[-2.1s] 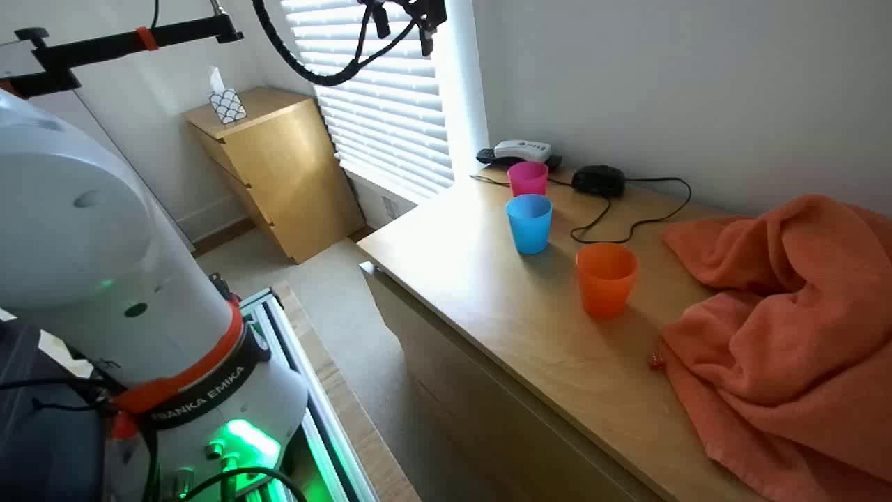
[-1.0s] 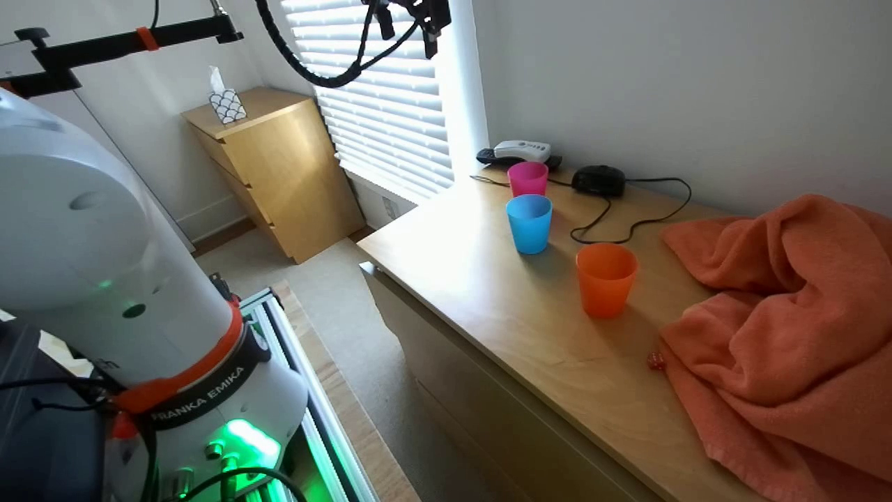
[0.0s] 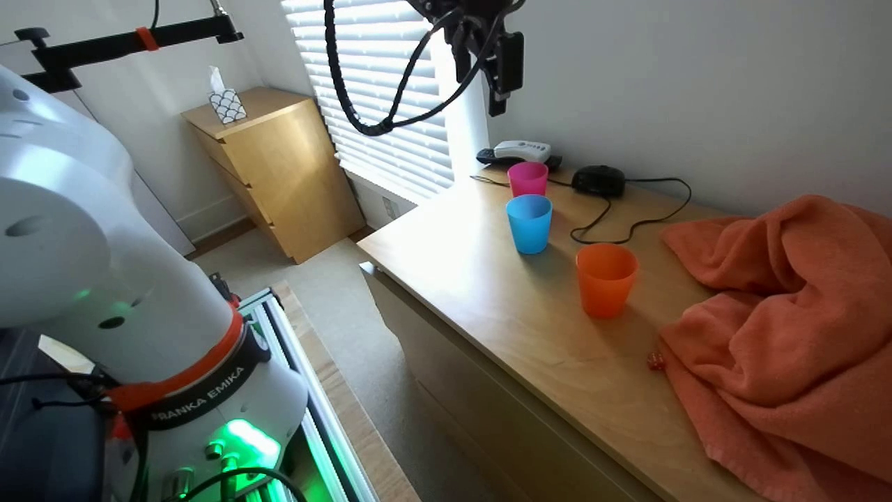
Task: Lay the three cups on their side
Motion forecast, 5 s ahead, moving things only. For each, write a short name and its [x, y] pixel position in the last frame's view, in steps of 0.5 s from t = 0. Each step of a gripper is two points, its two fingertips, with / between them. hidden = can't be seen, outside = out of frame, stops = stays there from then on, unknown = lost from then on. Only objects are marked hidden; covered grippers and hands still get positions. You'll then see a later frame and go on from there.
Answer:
orange cup: [606, 279] [606, 279] [606, 279] [606, 279] [606, 279] [606, 279] [605, 281] [603, 280] [592, 272] [581, 264] [589, 279]
gripper: [496, 113]/[464, 83] [515, 167]/[490, 128] [518, 176]/[495, 135] [562, 211]/[538, 167] [591, 278]/[569, 227] [599, 309]/[587, 252] [607, 320]/[600, 279] [601, 308]/[601, 301] [581, 280]/[582, 277] [571, 283]/[572, 280] [581, 299]/[583, 295]

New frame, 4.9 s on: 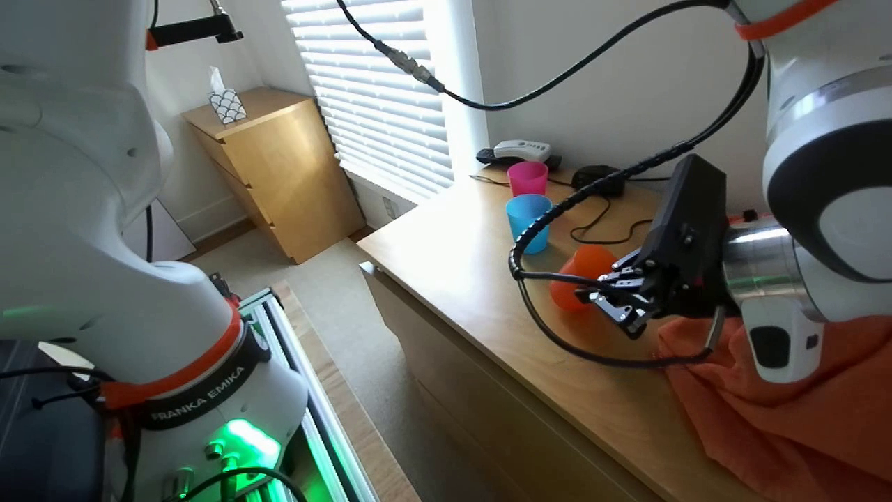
orange cup: [584, 278] [604, 284] [615, 289] stops
gripper: [576, 300]/[578, 297] [592, 312]/[603, 292] [619, 335]/[638, 289] [651, 343]/[660, 294] [618, 297]/[615, 247] [553, 265]/[541, 217] [550, 265]/[536, 218] [549, 252]/[529, 213] [558, 248]/[536, 214] [550, 254]/[536, 234] [528, 249]/[526, 247]

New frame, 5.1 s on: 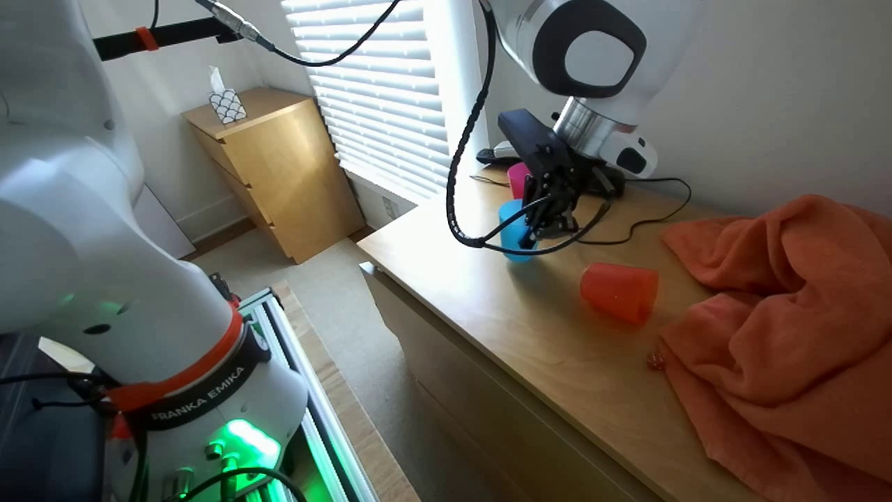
blue cup: [521, 231] [487, 226] [491, 234] [497, 243] [501, 248] stops
gripper: [524, 248]/[523, 246] [489, 245]/[488, 242] [484, 258]/[484, 255] [499, 268]/[495, 252] [516, 272]/[507, 239] [540, 266]/[526, 236] [562, 248]/[541, 222] [560, 224]/[535, 200] [563, 222]/[537, 197] [562, 207]/[535, 177] [561, 200]/[534, 170]

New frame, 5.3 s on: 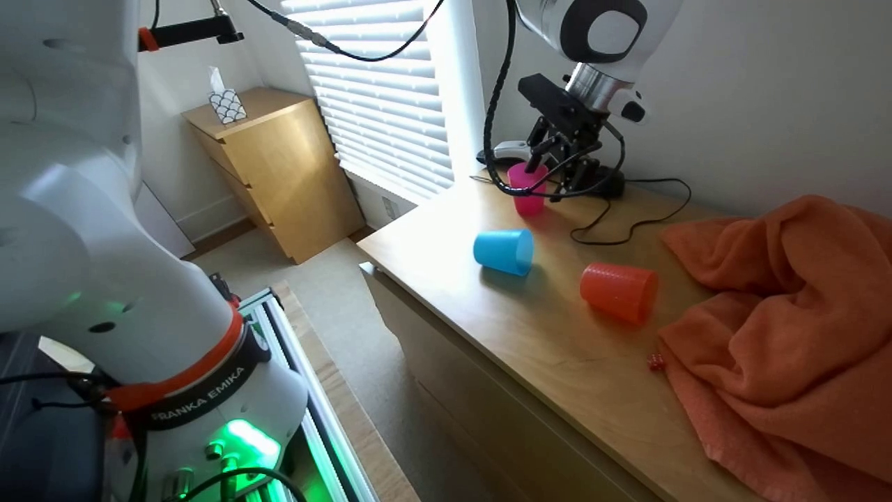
pink cup: [528, 188] [529, 186] [527, 184] [523, 190] [528, 199] [540, 202] [543, 201] [550, 201] [557, 197] [564, 193] [569, 191]
gripper: [554, 201]/[529, 175] [547, 204]/[537, 193] [531, 197]/[530, 195] [527, 204]/[527, 203] [532, 212]/[531, 210] [548, 223]/[540, 200] [567, 231]/[549, 198] [591, 233]/[570, 204] [622, 220]/[598, 191] [634, 214]/[608, 183] [625, 212]/[599, 179]

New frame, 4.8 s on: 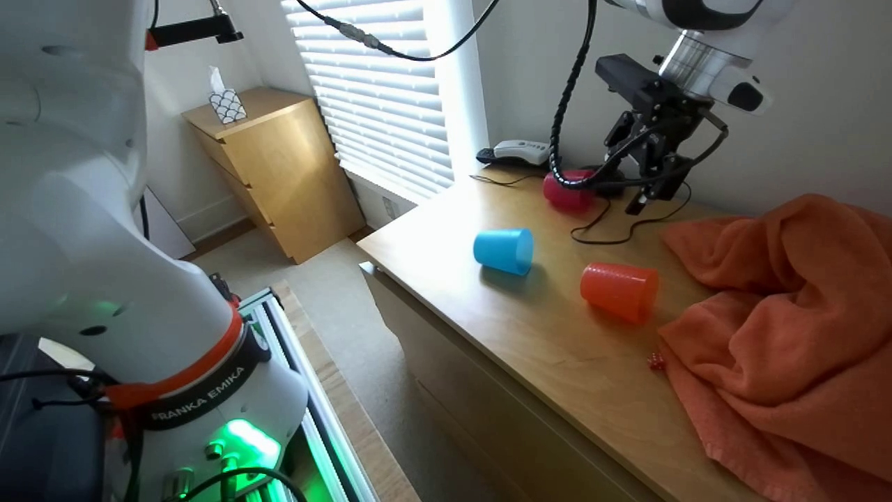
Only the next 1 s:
gripper: [630, 215]/[604, 183] [621, 190]/[595, 160] [616, 146]/[596, 124]

